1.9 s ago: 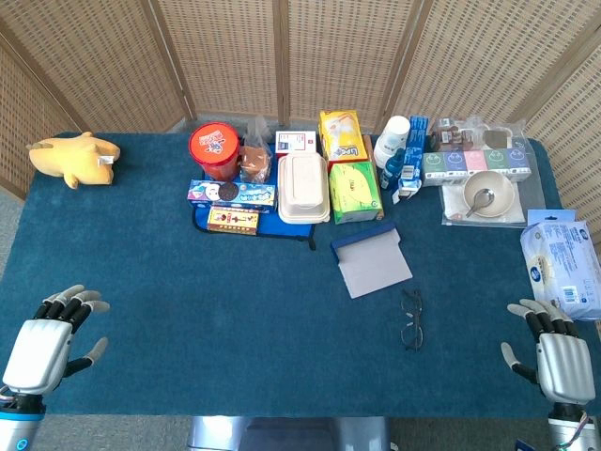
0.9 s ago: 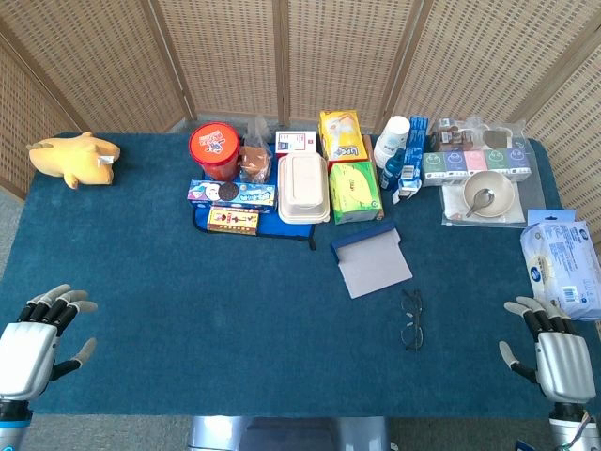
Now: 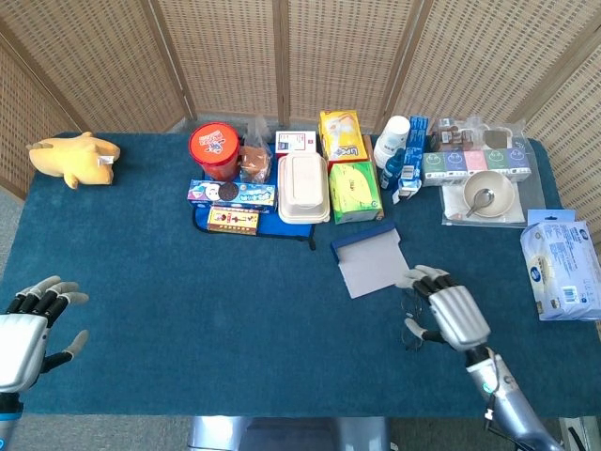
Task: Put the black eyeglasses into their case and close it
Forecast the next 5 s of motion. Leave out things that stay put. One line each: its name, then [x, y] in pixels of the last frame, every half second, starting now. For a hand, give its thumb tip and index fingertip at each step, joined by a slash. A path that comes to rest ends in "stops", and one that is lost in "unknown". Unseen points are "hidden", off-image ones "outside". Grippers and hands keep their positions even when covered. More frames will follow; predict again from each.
black eyeglasses: [412, 319] [412, 319] [412, 319] [412, 319] [414, 323] [422, 326] [428, 328] [428, 328] [428, 328] [428, 328] [424, 325]
right robot hand: [407, 320]/[396, 284] [382, 322]/[366, 274] [381, 332]/[363, 280] [391, 333]/[373, 281] [408, 334]/[390, 280] [433, 330]/[416, 277] [430, 329]/[417, 289] [423, 329]/[417, 310] [423, 328]/[424, 317] [422, 327]/[425, 320] [416, 323]/[422, 318]

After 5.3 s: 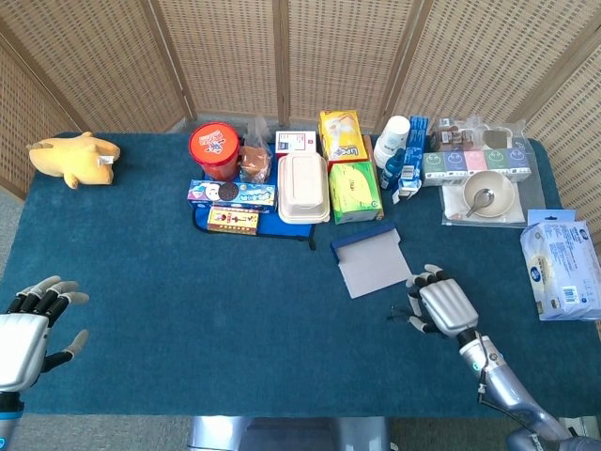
black eyeglasses: [418, 319] [404, 309] [394, 302] [394, 302] [394, 302] [396, 301] [397, 300] [398, 296] [395, 287] [384, 281] [381, 279]
left robot hand: [85, 332]/[87, 298] [84, 332]/[86, 298] [82, 333]/[84, 298] [83, 332]/[85, 298] [82, 330]/[84, 296] [82, 329]/[84, 295] [80, 330]/[81, 295] [77, 331]/[78, 296] [76, 332]/[77, 297] stops
right robot hand: [411, 319]/[418, 314] [400, 306]/[403, 292] [392, 298]/[388, 271] [394, 314]/[388, 293] [396, 311]/[389, 287] [399, 307]/[396, 287] [399, 303]/[401, 295] [397, 298]/[402, 293] [394, 288]/[399, 284] [390, 284]/[386, 261] [392, 275]/[382, 242]

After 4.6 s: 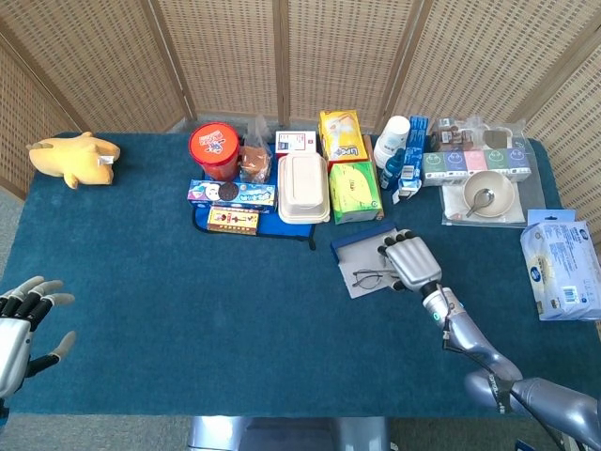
left robot hand: [72, 334]/[73, 299] [72, 334]/[73, 299] [71, 333]/[71, 298] [72, 333]/[71, 298] [68, 333]/[68, 298] stops
right robot hand: [389, 283]/[382, 254] [393, 272]/[382, 238] [394, 274]/[385, 240] [393, 270]/[383, 235] [392, 277]/[385, 240] [386, 281]/[372, 238] [384, 289]/[366, 235] [383, 284]/[367, 230] [385, 280]/[364, 224] [381, 272]/[359, 212] [371, 279]/[349, 219]

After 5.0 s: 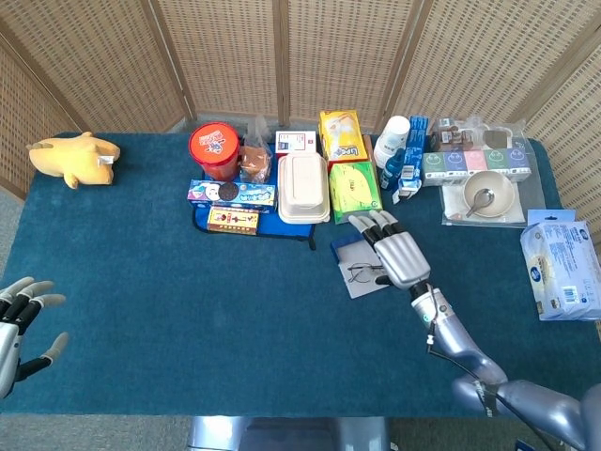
black eyeglasses: [377, 272] [377, 272] [377, 272] [377, 272] [379, 276] [388, 288] [393, 297] stops
blue and grey folding glasses case: [371, 260] [371, 260] [371, 260] [371, 260] [374, 264] [384, 274] [391, 282] stops
right robot hand: [372, 279]/[349, 218] [361, 285]/[339, 236] [357, 277]/[341, 234] [353, 269]/[342, 232] [358, 270]/[350, 238] [368, 279]/[364, 245] [376, 283]/[372, 241] [390, 294]/[377, 236] [396, 305]/[381, 244] [396, 306]/[380, 247] [393, 300]/[376, 241]

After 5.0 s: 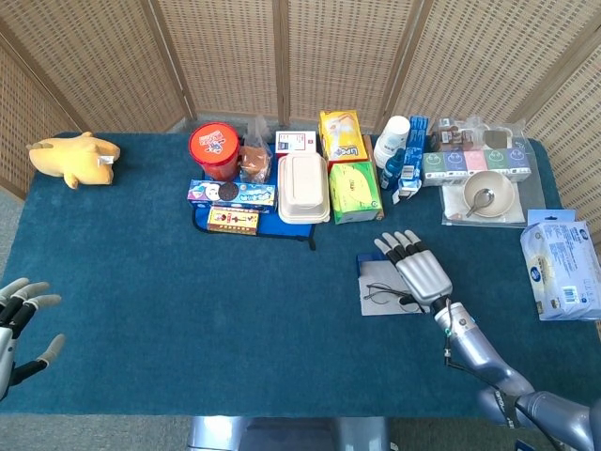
black eyeglasses: [394, 299] [393, 294] [393, 294] [393, 289] [390, 278] [390, 273] [391, 272] stops
left robot hand: [63, 336]/[60, 300] [60, 336]/[57, 300] [65, 335]/[63, 299] [65, 335]/[62, 299] [62, 336]/[60, 299] [62, 336]/[60, 298] [62, 335]/[60, 298] [60, 337]/[57, 299] [59, 337]/[56, 300] [68, 338]/[67, 300] [86, 339]/[87, 301]
right robot hand: [393, 300]/[376, 241] [385, 290]/[367, 233] [398, 304]/[380, 245] [401, 294]/[383, 236] [399, 280]/[383, 222] [401, 272]/[387, 213] [400, 276]/[385, 217] [396, 276]/[381, 218] [396, 271]/[383, 214] [393, 275]/[380, 217] [382, 277]/[373, 227]

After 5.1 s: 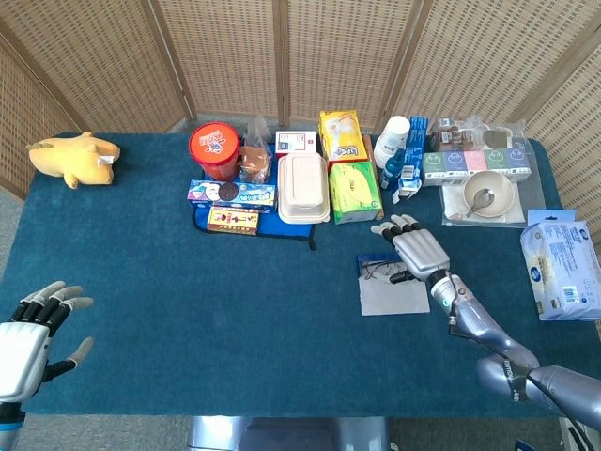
black eyeglasses: [390, 268] [390, 268] [391, 270] [401, 282] [406, 290] [407, 291] [407, 291] [409, 308] [418, 320] [415, 332] [414, 342]
blue and grey folding glasses case: [393, 284] [393, 284] [394, 286] [404, 297] [410, 306] [410, 308] [410, 308] [414, 324] [419, 335] [416, 347] [415, 358]
right robot hand: [379, 277]/[372, 229] [381, 282]/[376, 240] [378, 287]/[376, 251] [388, 300]/[385, 265] [391, 312]/[390, 275] [393, 307]/[394, 269] [396, 300]/[400, 264] [402, 324]/[406, 286] [415, 338]/[422, 301] [408, 350]/[413, 311] [403, 361]/[407, 321]

